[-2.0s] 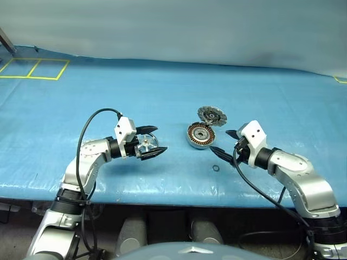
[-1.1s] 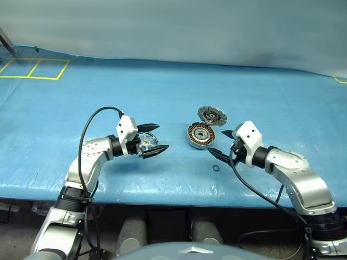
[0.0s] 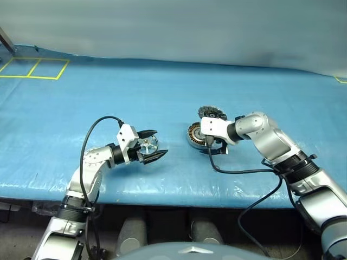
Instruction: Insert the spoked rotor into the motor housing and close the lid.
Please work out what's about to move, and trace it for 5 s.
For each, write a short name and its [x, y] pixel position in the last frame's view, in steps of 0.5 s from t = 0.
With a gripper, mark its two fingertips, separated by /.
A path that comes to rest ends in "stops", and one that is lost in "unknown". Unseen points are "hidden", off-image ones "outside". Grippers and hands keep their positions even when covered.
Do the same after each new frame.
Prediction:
motor housing with copper coils: [201, 136] [201, 136] [201, 136] [201, 136] [200, 135] [176, 145] [173, 147] stops
round metal motor lid: [212, 116] [212, 116] [212, 116] [212, 116] [214, 116] [190, 127] [182, 126] stops
left gripper: [157, 132]/[168, 150] [155, 131]/[166, 149] [155, 131]/[166, 149] [155, 131]/[166, 149] [148, 131]/[160, 149] [135, 131]/[149, 147] [136, 131]/[150, 148] [151, 135]/[162, 154] [158, 138]/[167, 159] [163, 142]/[171, 164] [167, 150]/[172, 174]
right gripper: [205, 130]/[199, 152] [204, 130]/[198, 152] [204, 130]/[199, 152] [205, 131]/[200, 153] [205, 129]/[202, 147] [182, 138]/[178, 157] [177, 140]/[169, 163] [192, 143]/[184, 160] [218, 155]/[205, 165] [222, 161]/[210, 169] [216, 163]/[211, 168]

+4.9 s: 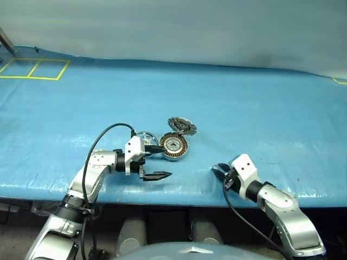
small dark ring washer: [215, 168] [210, 164] [170, 144] stops
left gripper: [167, 150]/[172, 173] [165, 151]/[171, 174] [153, 143]/[163, 163] [152, 143]/[161, 163] [150, 142]/[160, 162] [150, 142]/[160, 162] [150, 142]/[160, 162] [149, 142]/[159, 162] stops
right gripper: [217, 164]/[211, 169] [211, 161]/[207, 165] [170, 141]/[166, 147] [171, 141]/[168, 147] [172, 141]/[169, 146] [173, 140]/[169, 147] [173, 140]/[168, 148] [174, 139]/[167, 148] [171, 140]/[169, 143] stops

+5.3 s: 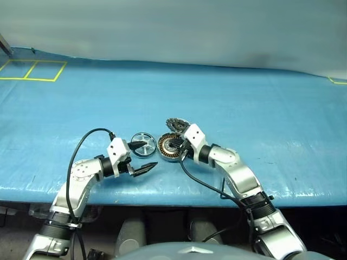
spoked rotor: [145, 145] [145, 145] [145, 145] [145, 145] [145, 145] [144, 145] [144, 144] [145, 144] [145, 140] [143, 131] [143, 128]
left gripper: [147, 143]/[158, 162] [140, 132]/[152, 149] [139, 121]/[141, 137] [143, 125]/[131, 138] [147, 132]/[133, 143] [149, 137]/[138, 145] [148, 139]/[138, 147] [149, 139]/[139, 146] [148, 135]/[140, 144] [144, 125]/[140, 135] [143, 121]/[140, 133]
right gripper: [170, 141]/[169, 144] [166, 141]/[165, 144] [171, 152]/[170, 154] [179, 160]/[178, 162] [184, 164]/[183, 165] [185, 164]/[185, 166] [186, 163]/[185, 165] [186, 161]/[185, 162] [186, 156]/[185, 158] [186, 154]/[185, 156] [189, 152]/[188, 154]

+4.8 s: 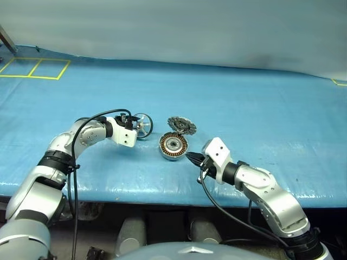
spoked rotor: [141, 126] [147, 131] [160, 131] [165, 136] [169, 136] [171, 139] [171, 140] [171, 142] [172, 144] stops
left gripper: [141, 119]/[139, 131] [145, 125]/[141, 136] [158, 126]/[154, 137] [164, 131]/[159, 142] [168, 130]/[163, 142] [169, 132]/[164, 144] [168, 132]/[164, 144] [165, 130]/[162, 146] [161, 130]/[159, 149] [160, 136]/[165, 155] [155, 136]/[160, 154]
right gripper: [186, 153]/[185, 155] [194, 151]/[193, 153] [195, 154]/[195, 156] [195, 158]/[194, 160] [195, 163]/[194, 164] [196, 161]/[195, 163] [195, 160]/[193, 161] [191, 154]/[190, 156] [185, 146]/[184, 147] [171, 134]/[170, 135] [171, 136]/[170, 138]

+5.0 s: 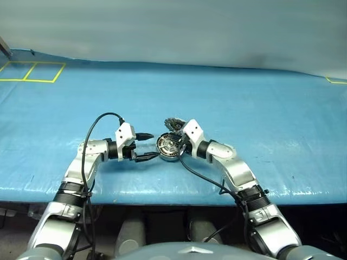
round metal motor lid: [178, 126] [177, 127] [177, 128] [177, 128] [175, 130] [170, 140] [168, 146] stops
left gripper: [155, 136]/[160, 154] [155, 137]/[161, 155] [156, 138]/[161, 155] [156, 140]/[161, 158] [155, 141]/[160, 159] [147, 138]/[153, 155] [147, 135]/[154, 150] [153, 133]/[159, 145] [156, 136]/[158, 141] [154, 139]/[155, 141] [153, 140]/[154, 142]
right gripper: [171, 136]/[170, 138] [173, 137]/[172, 138] [184, 142]/[183, 144] [186, 128]/[185, 129] [181, 119]/[180, 121] [169, 131]/[168, 133] [163, 136]/[162, 139] [163, 136]/[162, 139] [164, 136]/[162, 140] [166, 136]/[159, 144] [171, 134]/[156, 148]

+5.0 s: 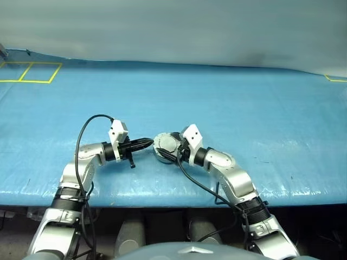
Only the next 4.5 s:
left gripper: [153, 140]/[154, 142] [152, 139]/[153, 141] [151, 140]/[152, 142] [151, 141]/[151, 142] [152, 141]/[152, 143] [154, 142]/[155, 143] [159, 143]/[160, 145] stops
right gripper: [171, 134]/[156, 148] [169, 134]/[157, 147] [169, 135]/[158, 148] [169, 135]/[158, 148] [169, 135]/[159, 149] [168, 135]/[158, 149] [171, 134]/[160, 147] [184, 128]/[169, 138] [195, 136]/[181, 140] [187, 140]/[183, 142]

